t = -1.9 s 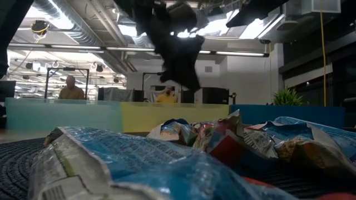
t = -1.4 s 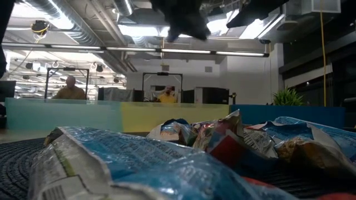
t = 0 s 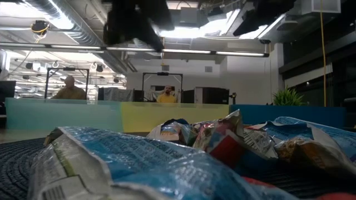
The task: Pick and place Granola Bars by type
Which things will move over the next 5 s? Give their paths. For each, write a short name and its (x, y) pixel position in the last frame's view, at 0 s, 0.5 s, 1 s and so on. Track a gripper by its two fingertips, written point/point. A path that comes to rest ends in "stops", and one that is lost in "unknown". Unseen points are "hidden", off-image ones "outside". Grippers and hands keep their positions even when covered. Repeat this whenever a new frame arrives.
robot's left gripper: (161, 48)/(169, 31) (173, 128)/(201, 110) (173, 141)/(194, 129) (180, 137)/(184, 135) (218, 17)/(219, 17) outside outside outside outside outside outside
robot's right gripper: (239, 31)/(234, 35) (243, 34)/(237, 37) (243, 34)/(236, 37) (243, 34)/(236, 37) (243, 33)/(236, 36) (245, 25)/(236, 31) outside outside outside outside outside

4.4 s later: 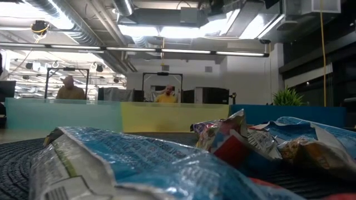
small granola bar in blue, white and orange wrapper: hidden hidden hidden (205, 7) (190, 38) (188, 63) (189, 87) (190, 107) hidden hidden hidden
robot's left gripper: outside outside outside outside outside outside outside (171, 1)/outside outside outside outside
robot's right gripper: outside outside outside outside (179, 21)/(179, 23) (180, 81)/(180, 81) (188, 90)/(187, 90) (188, 105)/(188, 105) (185, 112)/(184, 112) (186, 110)/(184, 109) (186, 81)/(186, 82)

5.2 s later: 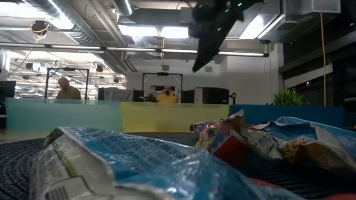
large granola bar in blue, white and green wrapper: (139, 169) (139, 169) (139, 169) (142, 170) (155, 170) (156, 169) (147, 167) hidden hidden hidden hidden
chocolate chip bar in red and blue wrapper: (228, 166) (228, 166) (228, 166) (232, 165) (247, 165) (251, 164) (241, 163) (228, 166) stops
robot's left gripper: outside outside (36, 16)/outside (95, 106)/outside (132, 148)/(56, 156) (101, 152)/(48, 150) outside outside outside outside outside
robot's right gripper: (194, 69)/(193, 70) (218, 23)/(216, 26) (235, 6)/(231, 11) (252, 14)/(246, 20) (256, 16)/(249, 21) (257, 17)/(250, 22) (257, 17)/(250, 22) (252, 13)/(245, 17) outside outside outside

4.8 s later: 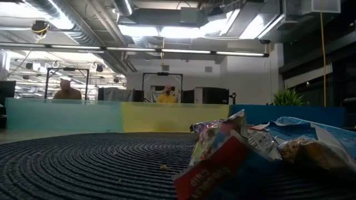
large granola bar in blue, white and green wrapper: hidden hidden hidden hidden hidden hidden hidden hidden (286, 39) (292, 78) (288, 99)
robot's right gripper: outside outside outside outside outside outside outside outside (274, 33)/(274, 33) (274, 69)/(274, 69) (275, 96)/(275, 96)

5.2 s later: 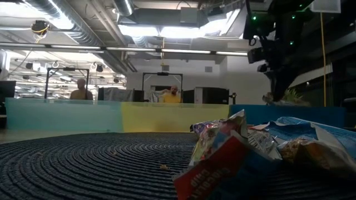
large granola bar in blue, white and green wrapper: (286, 106) (283, 113) hidden hidden hidden hidden hidden hidden hidden hidden hidden
robot's left gripper: outside outside outside outside (175, 2)/outside (204, 57)/(207, 45) (214, 36)/(215, 23) (198, 32)/(187, 26) (210, 96)/(186, 103) (219, 112)/(196, 120) (214, 122)/(200, 127)
robot's right gripper: (274, 100)/(274, 100) (273, 107)/(272, 107) (274, 106)/(269, 105) (271, 95)/(267, 95) (260, 19)/(257, 24) (277, 11)/(269, 16) (282, 14)/(273, 18) (277, 14)/(270, 19) (273, 16)/(268, 20) stops

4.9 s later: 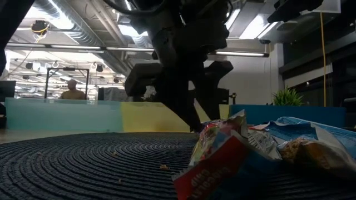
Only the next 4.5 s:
granola bar in purple wrapper: (209, 129) (206, 123) (204, 117) hidden hidden hidden hidden (94, 62) (78, 98) (74, 117)
robot's left gripper: (216, 121)/(199, 128) (209, 124)/(205, 125) (214, 50)/(214, 50) outside outside outside outside (84, 61)/(84, 61) (71, 90)/(71, 90) (67, 98)/(67, 99)

